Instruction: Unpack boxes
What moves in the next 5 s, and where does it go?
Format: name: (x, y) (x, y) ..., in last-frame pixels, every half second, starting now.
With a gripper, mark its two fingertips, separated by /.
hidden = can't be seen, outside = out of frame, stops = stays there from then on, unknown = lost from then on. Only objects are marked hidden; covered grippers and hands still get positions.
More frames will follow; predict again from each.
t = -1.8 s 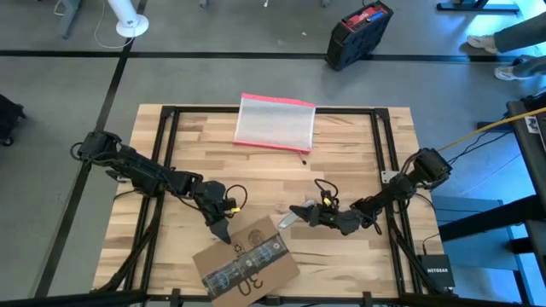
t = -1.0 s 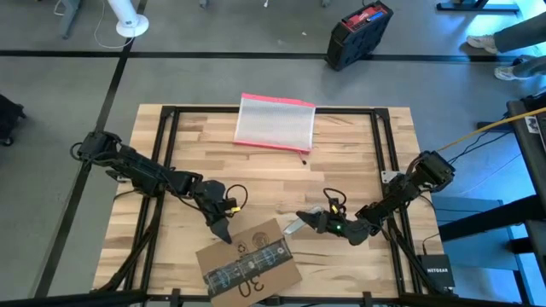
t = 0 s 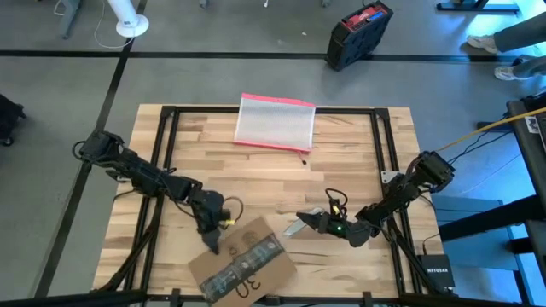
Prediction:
taped cardboard box: (243, 266) (241, 267) (241, 267) (241, 267) (242, 268) (244, 269) (245, 269) (244, 269) (241, 267) (242, 261) (246, 246)
silver utility knife: (303, 222) (298, 218) (291, 218) (291, 219) (295, 223) (298, 228) (299, 230) (297, 229) (287, 219) (280, 206) (277, 187)
robot's left gripper: (214, 251)/(216, 256) (213, 254)/(215, 259) (213, 253)/(216, 258) (214, 253)/(216, 258) (215, 253)/(217, 258) (216, 253)/(218, 258) (217, 253)/(218, 258) (216, 253)/(218, 258) (216, 248)/(219, 253) (223, 238)/(225, 243) (226, 225)/(228, 229)
robot's right gripper: (297, 214)/(298, 214) (289, 211)/(290, 211) (286, 210)/(287, 210) (286, 211)/(287, 210) (289, 222)/(290, 222) (293, 228)/(294, 227) (296, 233)/(296, 232) (294, 228)/(295, 228) (279, 214)/(280, 214) (272, 200)/(273, 199) (269, 182)/(270, 181)

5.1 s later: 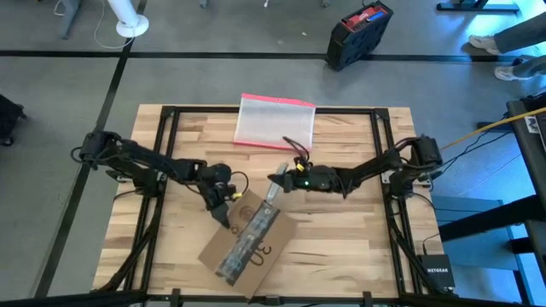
taped cardboard box: (247, 243) (256, 234) (255, 240) stops
silver utility knife: (276, 182) (276, 171) (276, 177) (277, 179) (278, 180) (280, 180) (269, 175) (266, 175) (267, 172) (271, 169) (271, 163)
robot's left gripper: (228, 220)/(230, 224) (229, 224)/(231, 229) (219, 242)/(221, 247) (222, 235)/(223, 239) (224, 234)/(224, 239) (226, 232)/(226, 237) (226, 232)/(226, 237) (228, 226)/(229, 232) (224, 232)/(226, 238) stops
robot's right gripper: (269, 177)/(270, 176) (268, 165)/(270, 164) (267, 179)/(268, 179) (267, 180)/(267, 179) (267, 178)/(268, 177) (273, 174)/(274, 174) (261, 172)/(262, 171) (258, 174)/(259, 172) (257, 161)/(258, 160) stops

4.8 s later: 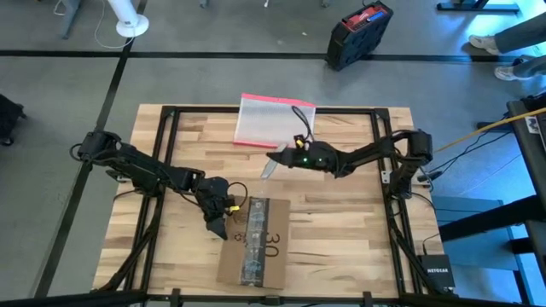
silver utility knife: (274, 160) (267, 167) (260, 172) (255, 173) (254, 175) (255, 176) (258, 177) (265, 176) (267, 167) (267, 176) (266, 177)
robot's right gripper: (266, 156)/(267, 156) (255, 164)/(255, 165) (253, 168)/(254, 169) (247, 171)/(248, 172) (245, 173)/(246, 173) (246, 176)/(247, 176) (249, 177)/(250, 177) (255, 172)/(255, 173) (259, 162)/(259, 164) (259, 172)/(260, 173) (258, 173)/(259, 174)

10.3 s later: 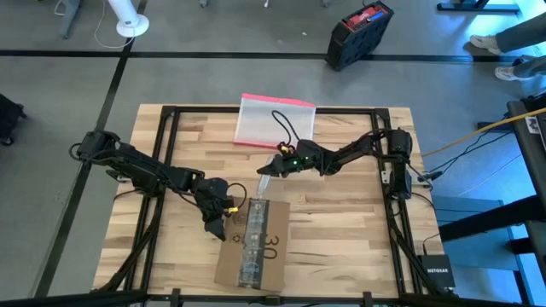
robot's left gripper: (222, 233)/(224, 239) (222, 233)/(224, 239) (228, 215)/(229, 221) (243, 180)/(243, 188) (241, 202)/(238, 208) (238, 212)/(235, 219) stops
robot's right gripper: (258, 171)/(258, 172) (258, 179)/(259, 179) (258, 180)/(259, 180) (258, 180)/(259, 181) (256, 179)/(257, 180) (255, 173)/(256, 173) (254, 179)/(255, 179) (255, 177)/(255, 178) (255, 177)/(256, 177) (253, 181)/(254, 181) (255, 184)/(256, 185)

